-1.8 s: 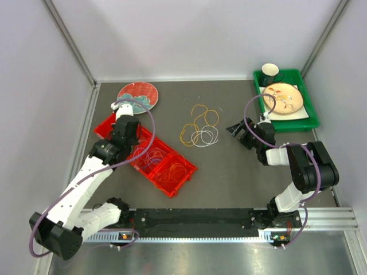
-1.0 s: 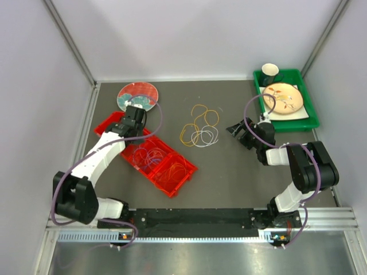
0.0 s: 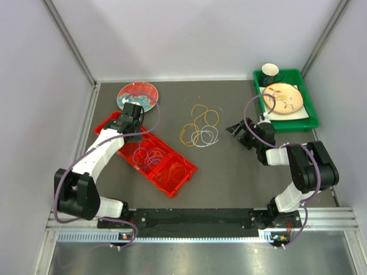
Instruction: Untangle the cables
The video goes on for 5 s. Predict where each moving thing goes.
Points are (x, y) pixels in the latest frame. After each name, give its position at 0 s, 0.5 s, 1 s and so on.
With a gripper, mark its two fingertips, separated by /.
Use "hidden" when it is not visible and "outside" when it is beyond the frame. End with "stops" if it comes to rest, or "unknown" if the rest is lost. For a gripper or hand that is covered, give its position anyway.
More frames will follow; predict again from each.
yellow cable: (198, 124) (198, 124) (198, 124) (198, 124) (198, 124) (198, 124) (198, 124) (199, 125) (198, 116) (192, 100) (161, 97)
robot's left gripper: (133, 139)/(133, 139) (124, 130)/(139, 129) (134, 124)/(149, 123) (172, 126)/(183, 127) (191, 125)/(199, 125) (193, 132)/(200, 133) (195, 128)/(201, 128) (197, 126)/(198, 126) (198, 121)/(198, 121) (181, 69)/(181, 69) (155, 62)/(155, 62)

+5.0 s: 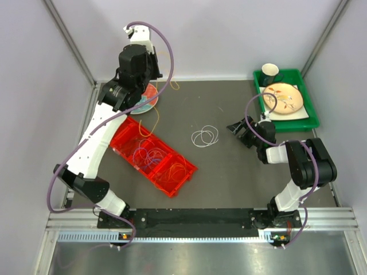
yellow cable: (158, 96) (157, 102) (137, 115) (133, 128) (132, 138) (132, 141) (131, 143) stops
robot's left gripper: (154, 63)/(154, 63) (138, 68)/(138, 68) (123, 79)/(123, 79) (114, 104)/(114, 104) (117, 126)/(117, 126) (118, 131)/(118, 131) (119, 130)/(119, 130) (123, 138)/(123, 138) (123, 144)/(129, 142) (116, 141)/(131, 135) (127, 150)/(136, 147)

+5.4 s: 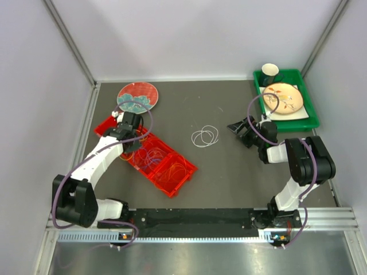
white cable: (205, 136) (205, 136) (205, 136) (205, 136) (205, 136) (205, 136) (205, 136) (205, 136) (205, 136) (205, 136) (211, 129)
robot's left gripper: (133, 149)/(133, 149) (134, 142)/(134, 142) (135, 141)/(136, 141) (127, 130)/(142, 124) (162, 130)/(174, 129) (196, 125)/(204, 126) (207, 132)/(214, 133) (197, 134)/(203, 136) (194, 135)/(198, 136) (196, 139)/(196, 139) (205, 126)/(205, 126)

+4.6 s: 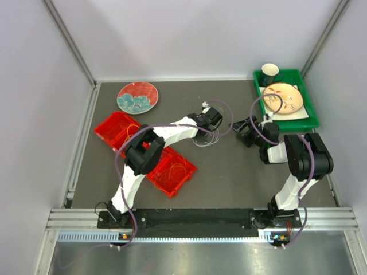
white cable: (205, 136) (213, 125) (205, 124) (199, 134) (200, 143) (204, 138) (209, 132) (211, 127) (197, 118) (159, 101) (126, 90)
robot's left gripper: (197, 138)/(197, 138) (205, 118)/(205, 118) (191, 117)/(191, 117) (186, 128)/(186, 128) (192, 135)/(192, 135) (201, 136)/(201, 136) (204, 129)/(204, 129) (203, 121)/(203, 121) (184, 99)/(184, 99) (138, 86)/(138, 86) (110, 79)/(110, 79)
robot's right gripper: (230, 125)/(237, 134) (230, 125)/(236, 135) (222, 135)/(226, 143) (216, 135)/(222, 139) (205, 141)/(215, 141) (209, 143)/(213, 143) (210, 143)/(214, 143) (211, 143)/(213, 143) (208, 140)/(215, 141) (207, 142)/(218, 145) (206, 142)/(219, 145)

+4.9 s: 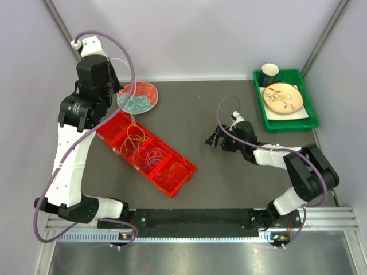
white cable: (127, 89) (117, 93) (110, 107) (112, 120) (112, 120) (114, 123) (115, 125) stops
robot's left gripper: (111, 79)/(111, 79) (99, 80)/(99, 80) (93, 87)/(93, 87) (88, 95)/(88, 95) (91, 106)/(91, 106) (97, 114)/(97, 114) (103, 123)/(103, 123) (103, 129)/(103, 129) (106, 134)/(107, 133) (99, 129)/(109, 121) (109, 154)/(119, 145)

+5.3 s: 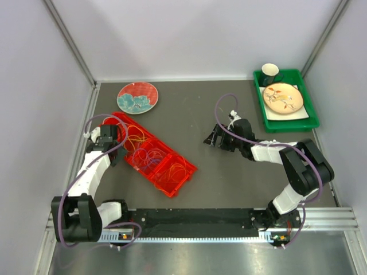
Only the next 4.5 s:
yellow cable: (132, 140) (129, 139) (127, 139) (127, 139) (127, 139) (123, 140) (122, 140) (122, 140) (122, 140) (111, 142)
white cable: (114, 127) (112, 125) (111, 124) (111, 124) (111, 124) (108, 124) (107, 124) (107, 124) (107, 124) (99, 122)
red compartment bin: (146, 154) (141, 153) (138, 153) (138, 153) (138, 153) (133, 154) (132, 154) (132, 154) (132, 155) (119, 155)
robot's left gripper: (117, 161)/(123, 156) (116, 154)/(117, 154) (107, 146)/(116, 140) (155, 157)/(163, 156) (175, 159)/(179, 159) (160, 159)/(164, 158) (152, 161)/(162, 159) (142, 158)/(161, 155) (165, 158)/(180, 156) (147, 163)/(162, 158)

